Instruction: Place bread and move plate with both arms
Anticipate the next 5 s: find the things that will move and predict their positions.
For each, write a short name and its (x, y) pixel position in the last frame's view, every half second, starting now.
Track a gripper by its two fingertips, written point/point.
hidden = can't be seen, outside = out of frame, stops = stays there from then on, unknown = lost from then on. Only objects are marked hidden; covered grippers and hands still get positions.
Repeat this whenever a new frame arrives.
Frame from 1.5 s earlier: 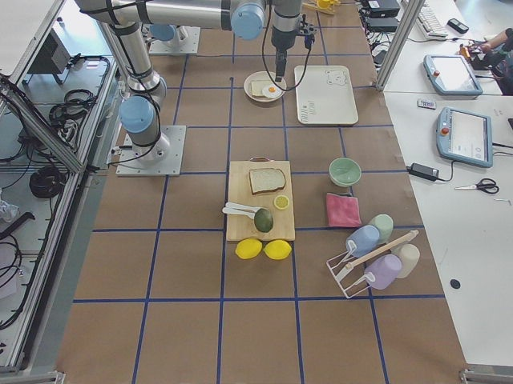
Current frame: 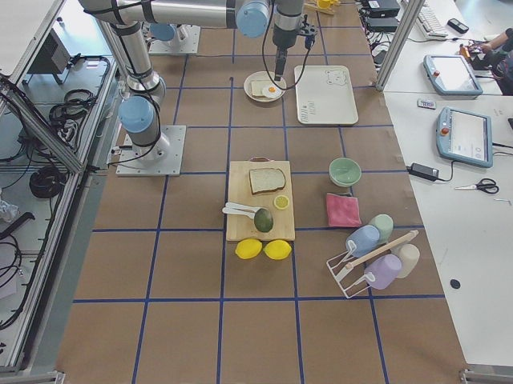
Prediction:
robot's right gripper: (279, 64)/(277, 80) (278, 55)/(276, 72) (276, 58)/(274, 75) (273, 61)/(271, 77) (274, 66)/(271, 81) (278, 97)/(270, 112) (283, 127)/(274, 141) (283, 150)/(276, 160) (284, 162)/(278, 172) (281, 167)/(276, 175) (278, 171)/(278, 172)

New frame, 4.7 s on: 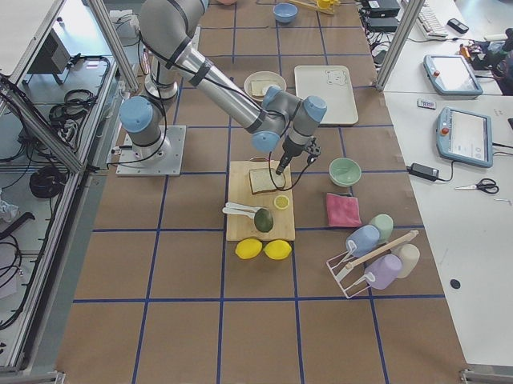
bread slice: (267, 180) (267, 178) (266, 176) (268, 160) (272, 136) (272, 107) (272, 77) (269, 76) (267, 77) (268, 79) (269, 81)
robot's right gripper: (280, 169)/(277, 174) (278, 170)/(277, 171) (277, 164)/(276, 165) (277, 148)/(277, 148) (283, 122)/(282, 122) (288, 92)/(287, 92) (284, 63)/(283, 63) (277, 59)/(276, 59) (276, 66)/(276, 67) (276, 70)/(275, 71) (282, 69)/(278, 72)

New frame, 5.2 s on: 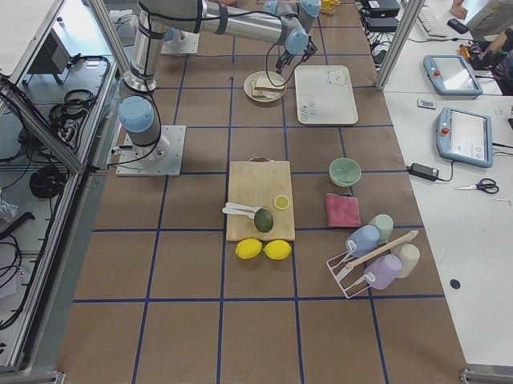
bread slice: (269, 82) (269, 83) (269, 83) (269, 83) (269, 83) (269, 83) (269, 83) (269, 83) (269, 83) (278, 79) (289, 74)
white plate with bread and egg: (265, 87) (265, 87) (265, 87) (265, 87) (265, 87) (265, 87) (265, 87) (265, 87) (265, 87) (273, 84) (285, 79)
robot's left gripper: outside outside outside (277, 14)/(279, 23) (274, 41)/(277, 50) (271, 52)/(274, 61) (266, 59)/(269, 68) (264, 66)/(267, 73) (264, 71)/(265, 73) (263, 73)/(263, 74) (272, 68)/(272, 68)
robot's right gripper: (287, 65)/(278, 72) (302, 60)/(295, 75) (293, 66)/(289, 82) (280, 66)/(276, 82) (275, 63)/(272, 79) stops

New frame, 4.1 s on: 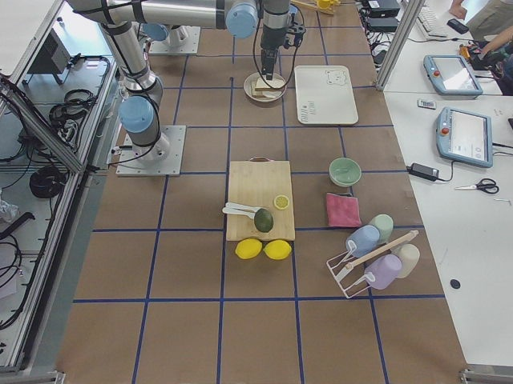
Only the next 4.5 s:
bread slice: (269, 83) (281, 78) (292, 73) (304, 73) (317, 79) (330, 84) stops
white plate with bread and egg: (265, 87) (276, 82) (288, 78) (301, 78) (314, 84) (328, 90) stops
robot's left gripper: (263, 73)/(263, 74) (266, 72)/(266, 72) (276, 66)/(276, 66) (297, 60)/(297, 60) (314, 68)/(315, 68) (320, 74)/(320, 74) (319, 63)/(322, 66) (306, 11)/(306, 21) outside outside

